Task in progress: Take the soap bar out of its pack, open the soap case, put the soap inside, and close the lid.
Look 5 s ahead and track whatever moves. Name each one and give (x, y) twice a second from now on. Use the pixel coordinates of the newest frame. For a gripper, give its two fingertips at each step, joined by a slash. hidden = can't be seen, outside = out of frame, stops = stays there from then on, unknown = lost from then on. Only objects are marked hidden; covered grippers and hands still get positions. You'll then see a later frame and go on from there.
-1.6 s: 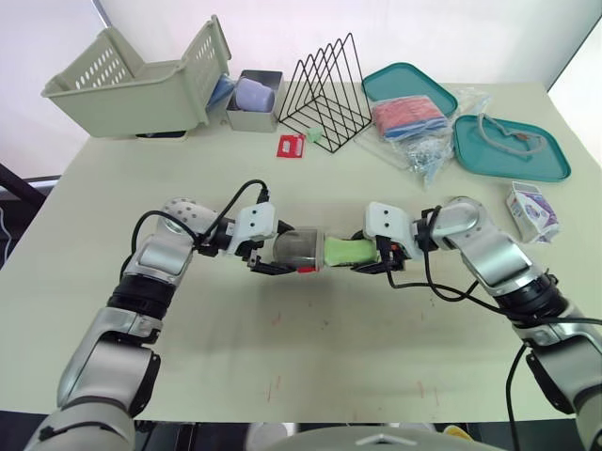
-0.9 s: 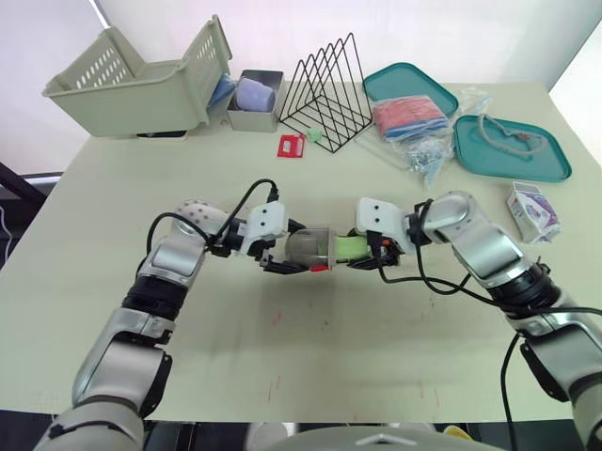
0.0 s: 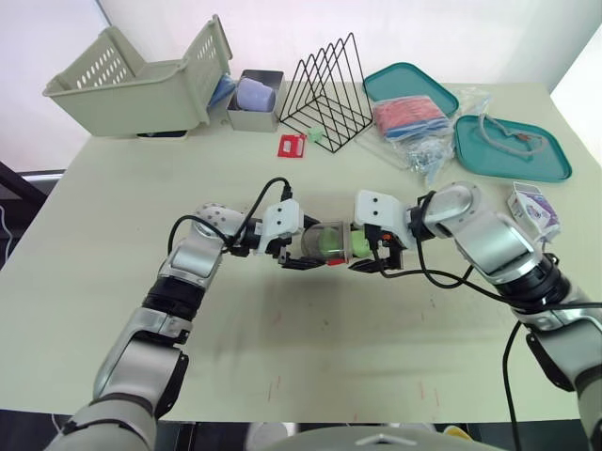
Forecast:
green soap bar: (344, 242) (338, 242) (332, 241) (333, 241) (333, 240) (359, 234) (363, 232) (365, 236) (368, 235) (379, 231) (390, 228)
translucent grey soap case body: (326, 242) (326, 242) (325, 242) (327, 241) (328, 240) (353, 234) (357, 231) (360, 235) (362, 234) (373, 232) (384, 229)
left gripper: (326, 263)/(328, 226) (326, 263)/(328, 226) (325, 263)/(327, 226) (327, 262)/(329, 225) (328, 260)/(330, 224) (355, 256)/(354, 216) (359, 254)/(357, 214) (361, 258)/(360, 217) (361, 257)/(360, 216) (355, 252)/(351, 211) (349, 247)/(343, 205)
right gripper: (348, 268)/(347, 225) (355, 258)/(355, 234) (362, 248)/(362, 243) (380, 250)/(382, 235) (397, 252)/(403, 226) (384, 250)/(391, 248) (367, 249)/(377, 248) (359, 244)/(370, 246) (358, 244)/(370, 244) (370, 243)/(379, 234) (382, 242)/(388, 224)

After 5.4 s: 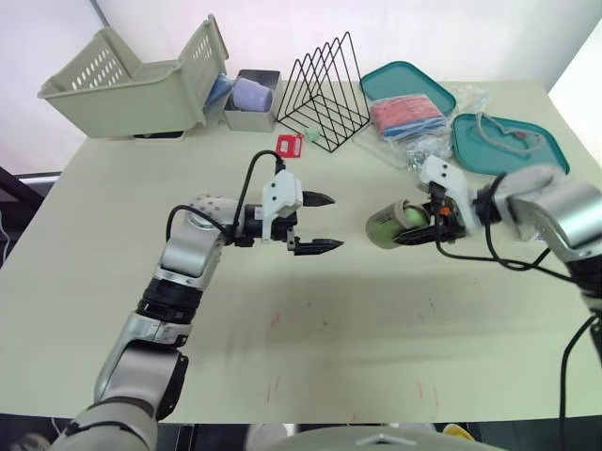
green soap bar: (399, 225) (396, 226) (393, 227) (391, 228) (391, 229) (386, 232) (377, 229) (378, 244) (371, 268) stops
translucent grey soap case body: (392, 226) (391, 227) (390, 228) (389, 228) (389, 230) (386, 233) (378, 231) (378, 246) (371, 269) stops
left gripper: (344, 243)/(336, 201) (367, 244)/(358, 203) (389, 244)/(381, 205) (392, 243)/(385, 207) (389, 242)/(384, 217) (385, 243)/(380, 219) (374, 244)/(370, 218) (373, 259)/(372, 233) (365, 282)/(367, 254) stops
right gripper: (392, 241)/(395, 216) (391, 242)/(392, 217) (389, 243)/(389, 218) (388, 244)/(388, 218) (387, 248)/(388, 218) (384, 259)/(388, 214) (396, 250)/(402, 211) (409, 268)/(415, 227) (439, 284)/(448, 244) (483, 298)/(504, 265) (496, 275)/(523, 247)

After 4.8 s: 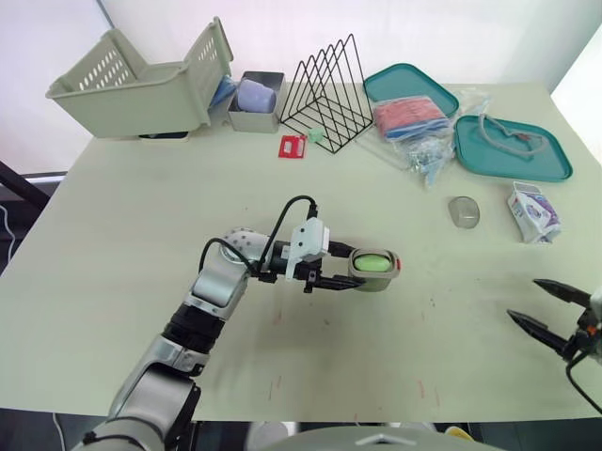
green soap bar: (373, 269) (374, 267) (378, 265) (381, 264) stops
translucent grey soap case body: (373, 270) (375, 268) (378, 266) (381, 265) stops
translucent soap case lid: (464, 211) (464, 211) (464, 211) (464, 211) (464, 211) (464, 211) (461, 205) (451, 195) (428, 216) (413, 238) (404, 241)
left gripper: (367, 281)/(370, 255) (368, 280)/(371, 254) (371, 279)/(373, 252) (374, 277)/(376, 250) stops
right gripper: (506, 310)/(532, 280) (482, 222)/(508, 196) (470, 218)/(492, 196) (458, 215)/(477, 195) (450, 214)/(468, 195) (449, 217)/(468, 198) (448, 213)/(466, 194) (444, 206)/(458, 188) (425, 233)/(432, 205) (413, 257)/(415, 224) (404, 261)/(405, 227)

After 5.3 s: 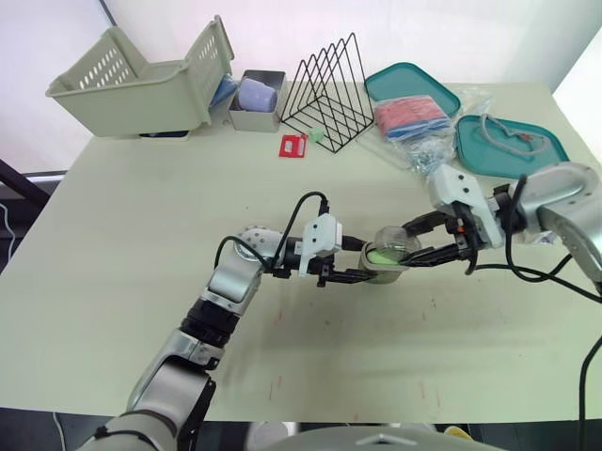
right gripper: (398, 263)/(399, 229) (399, 265)/(398, 231) (400, 266)/(398, 233) (400, 268)/(397, 234) (397, 268)/(395, 234) (395, 268)/(393, 234) (395, 268)/(391, 234) (394, 267)/(390, 233) (392, 268)/(388, 233) (390, 270)/(386, 234) (390, 273)/(384, 230)

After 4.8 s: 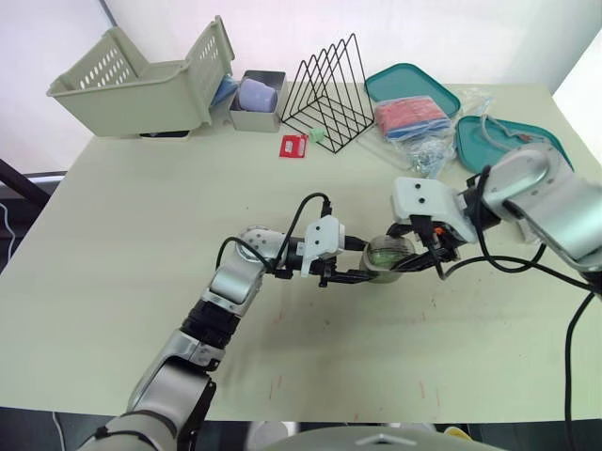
right gripper: (390, 270)/(386, 234) (398, 257)/(393, 210) (415, 235)/(412, 198) (424, 248)/(423, 235) (423, 254)/(423, 252) (418, 254)/(418, 251) (415, 252)/(415, 249) (411, 250)/(411, 247) (401, 243)/(401, 240) (393, 242)/(393, 239) (392, 245)/(392, 242)

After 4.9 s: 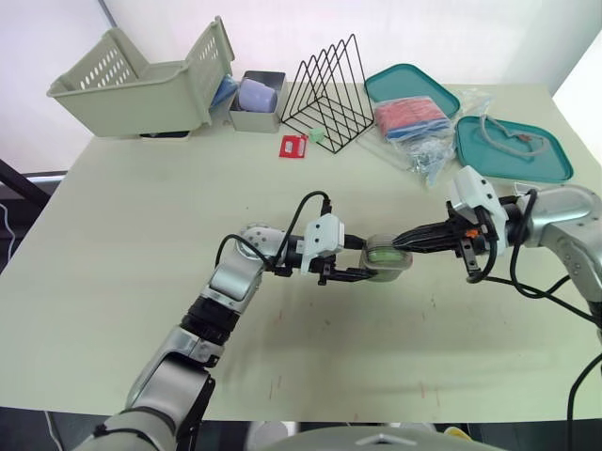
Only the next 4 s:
green soap bar: (385, 260) (385, 260) (384, 259) (383, 259) (376, 254) (374, 274) (371, 279) (364, 274) (366, 274)
translucent grey soap case body: (385, 261) (385, 261) (384, 260) (383, 260) (376, 257) (374, 278) (371, 281) (364, 276) (366, 275)
translucent soap case lid: (388, 251) (388, 251) (387, 250) (386, 249) (377, 237) (372, 248) stops
left gripper: (379, 272)/(380, 246) (379, 272)/(380, 246) (378, 272)/(379, 246) (377, 272)/(378, 245) (373, 265)/(372, 242) (372, 273)/(368, 265) (370, 271)/(365, 274) (361, 262)/(351, 267) (324, 240)/(304, 220)
right gripper: (392, 245)/(392, 241) (389, 246)/(389, 242) (393, 231)/(393, 227) (410, 255)/(412, 221) (420, 278)/(419, 228) (420, 283)/(419, 234) (420, 285)/(420, 236) (420, 284)/(420, 235) (418, 261)/(431, 224)

